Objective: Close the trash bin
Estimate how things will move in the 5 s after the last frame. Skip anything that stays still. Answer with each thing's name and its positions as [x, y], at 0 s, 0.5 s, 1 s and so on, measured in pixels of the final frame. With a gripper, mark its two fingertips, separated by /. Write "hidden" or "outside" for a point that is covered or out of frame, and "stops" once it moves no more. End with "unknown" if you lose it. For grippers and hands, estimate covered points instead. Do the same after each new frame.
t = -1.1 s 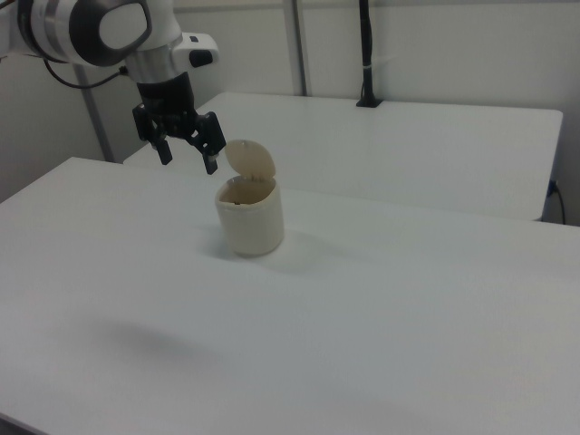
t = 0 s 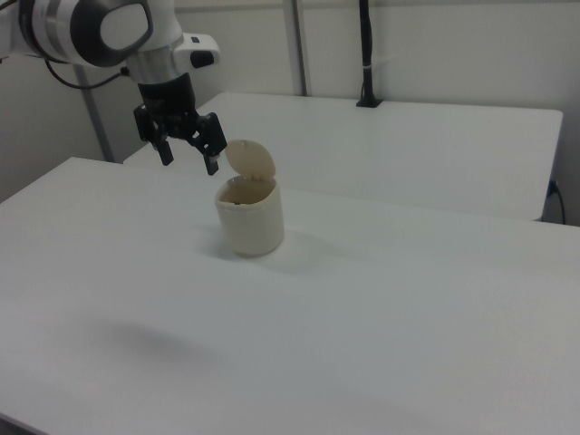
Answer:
cream trash bin lid: [250, 160] [250, 160] [250, 160] [250, 160] [250, 160] [250, 161] [249, 162] [249, 168] [248, 179] [246, 189] [246, 189]
gripper: [214, 172]/[172, 163] [229, 155]/[198, 140] [239, 136]/[229, 108] [244, 118]/[245, 109] [248, 122]/[248, 122] [247, 135]/[247, 134] [247, 139]/[247, 139] [244, 154]/[244, 154] [238, 181]/[238, 180] [237, 196]/[237, 196] [239, 194]/[239, 194]

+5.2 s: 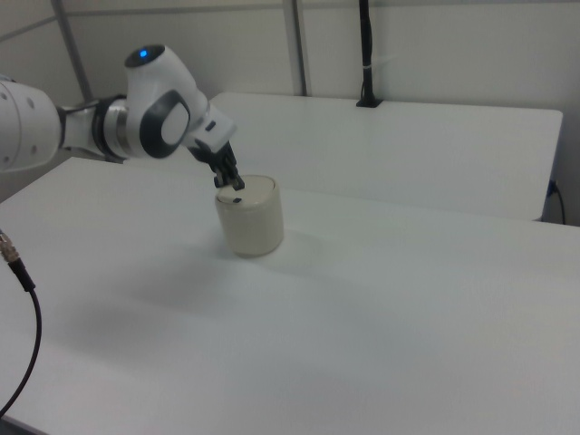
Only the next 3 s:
gripper: [241, 188]/[241, 188] [208, 161]/[208, 161] [201, 168]/[200, 168] [208, 175]/[192, 171] [214, 171]/[177, 163] [212, 168]/[176, 158] [214, 168]/[178, 157]

